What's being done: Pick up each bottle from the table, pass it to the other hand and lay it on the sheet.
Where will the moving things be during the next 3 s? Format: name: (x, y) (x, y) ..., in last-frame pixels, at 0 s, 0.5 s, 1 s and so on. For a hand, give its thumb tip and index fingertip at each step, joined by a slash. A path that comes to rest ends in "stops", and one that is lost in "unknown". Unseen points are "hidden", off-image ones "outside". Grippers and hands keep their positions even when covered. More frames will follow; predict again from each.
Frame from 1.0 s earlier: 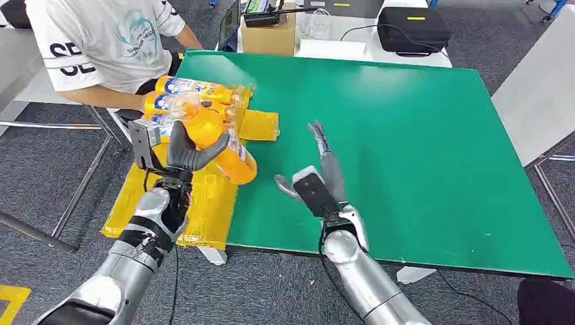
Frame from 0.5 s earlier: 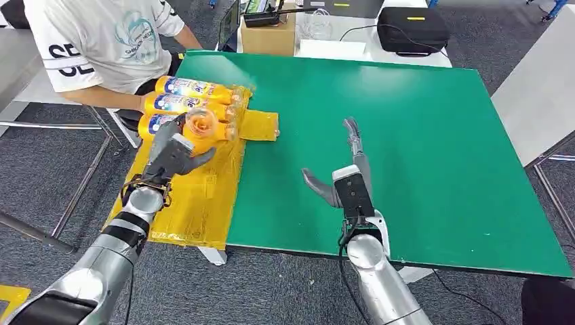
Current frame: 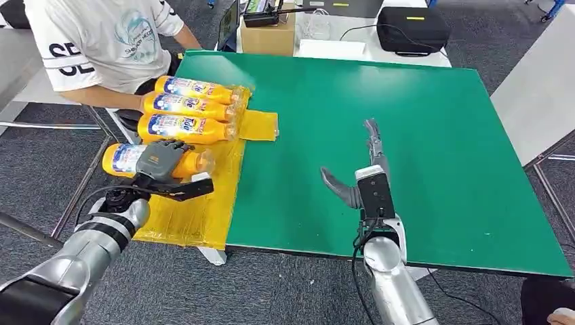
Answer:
orange detergent bottle: (155, 162) (155, 174) stops
left robot hand: (178, 175)/(194, 148) (180, 188)/(194, 164) (190, 195)/(204, 156) (187, 178)/(200, 134) (191, 150)/(194, 106) (222, 141)/(201, 94) (243, 140)/(211, 89)

